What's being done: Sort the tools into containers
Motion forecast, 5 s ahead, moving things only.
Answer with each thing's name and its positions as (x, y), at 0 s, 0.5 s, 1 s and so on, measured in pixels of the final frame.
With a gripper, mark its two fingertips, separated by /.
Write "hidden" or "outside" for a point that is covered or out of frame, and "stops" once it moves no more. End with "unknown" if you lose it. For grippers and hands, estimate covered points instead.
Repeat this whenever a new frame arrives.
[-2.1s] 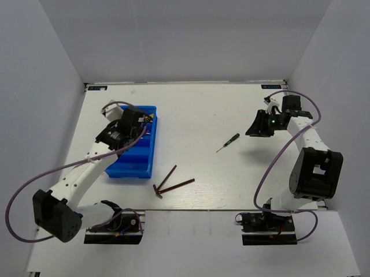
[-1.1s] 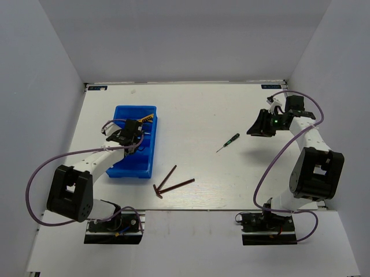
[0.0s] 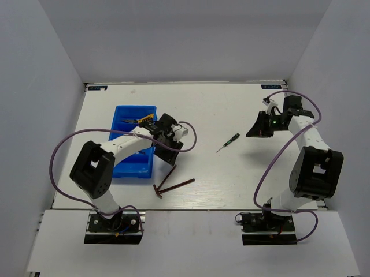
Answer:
medium brown hex key: (165, 181) (165, 180) (164, 180) (169, 171) hidden hidden hidden hidden (134, 140) stops
robot's left gripper: (166, 160)/(173, 165) (167, 167)/(172, 171) (168, 172)/(171, 175) (172, 171)/(172, 171) (162, 130)/(162, 130) (139, 124)/(139, 124) (136, 125)/(136, 125) (132, 129)/(139, 134) (130, 122)/(138, 126) (152, 127)/(153, 128) (186, 172)/(188, 177)

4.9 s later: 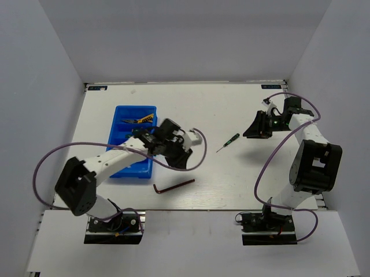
large brown hex key: (173, 186) (173, 186) (173, 187) (174, 185) (190, 158) hidden hidden hidden (137, 144) stops
robot's left gripper: (183, 165)/(185, 169) (182, 173)/(188, 183) (184, 179)/(187, 185) (185, 183)/(186, 184) (200, 147)/(201, 148) (154, 118)/(155, 119) (142, 126)/(143, 127) (136, 126)/(137, 127) (132, 123)/(141, 129) (143, 118)/(156, 126) (139, 119)/(153, 128)
robot's right gripper: (243, 135)/(247, 136) (243, 135)/(248, 137) (243, 135)/(248, 137) (243, 135)/(248, 137) (243, 135)/(248, 137) (243, 135)/(247, 137) (244, 135)/(249, 137) (244, 134)/(248, 136) (243, 133)/(249, 136) (245, 132)/(246, 124) (242, 133)/(239, 125)

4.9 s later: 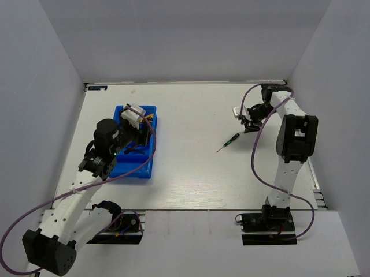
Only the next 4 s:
thin green and black screwdriver: (229, 142) (229, 142) (229, 144) (203, 131) (157, 135) hidden hidden (131, 165) (131, 165)
robot's left gripper: (140, 120)/(154, 128) (139, 119)/(153, 128) (139, 119)/(153, 127) (141, 121)/(157, 135) (138, 121)/(155, 139) (136, 121)/(154, 139) (136, 121)/(153, 139) (136, 121)/(153, 139) (147, 130)/(147, 130)
robot's right gripper: (244, 133)/(241, 125) (234, 138)/(230, 132) (235, 145)/(233, 141) (221, 140)/(220, 139) (156, 134)/(156, 132) (131, 144)/(132, 143) (134, 157)/(134, 155) (136, 158)/(136, 158) (157, 118)/(162, 109)

